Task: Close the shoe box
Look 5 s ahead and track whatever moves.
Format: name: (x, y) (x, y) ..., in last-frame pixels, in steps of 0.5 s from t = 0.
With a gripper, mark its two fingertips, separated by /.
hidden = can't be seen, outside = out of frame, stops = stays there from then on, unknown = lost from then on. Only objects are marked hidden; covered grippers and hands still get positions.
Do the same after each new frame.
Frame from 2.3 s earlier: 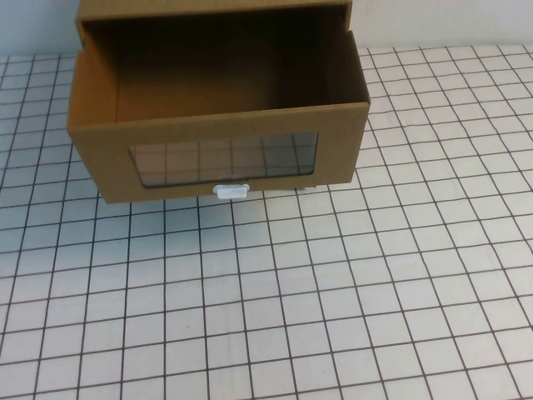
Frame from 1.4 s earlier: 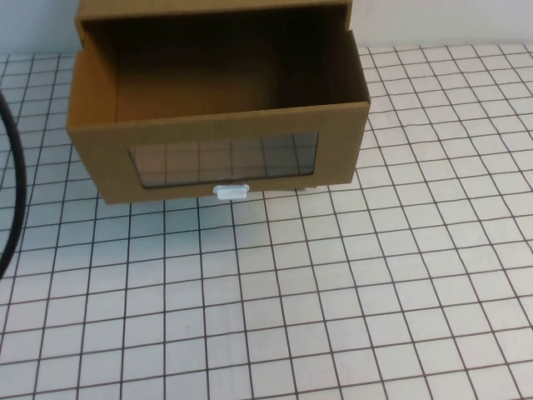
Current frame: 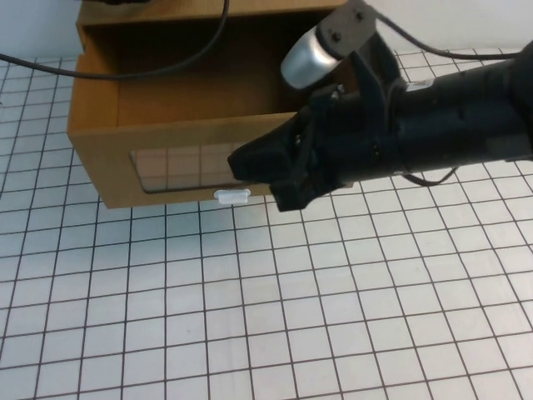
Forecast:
brown cardboard shoe box drawer: (218, 114) (220, 113) (218, 92) (218, 85) (217, 78) (217, 72) (215, 65) stops
left gripper: outside (173, 0)/(165, 4) (180, 0)/(171, 4) outside outside outside outside outside (3, 197)/(17, 206) outside outside
right gripper: (234, 173)/(230, 158) (184, 201)/(179, 189) (182, 148)/(177, 136) (184, 126)/(180, 114) (187, 104)/(183, 91) (190, 82)/(186, 69) (239, 18)/(233, 6) outside outside outside outside

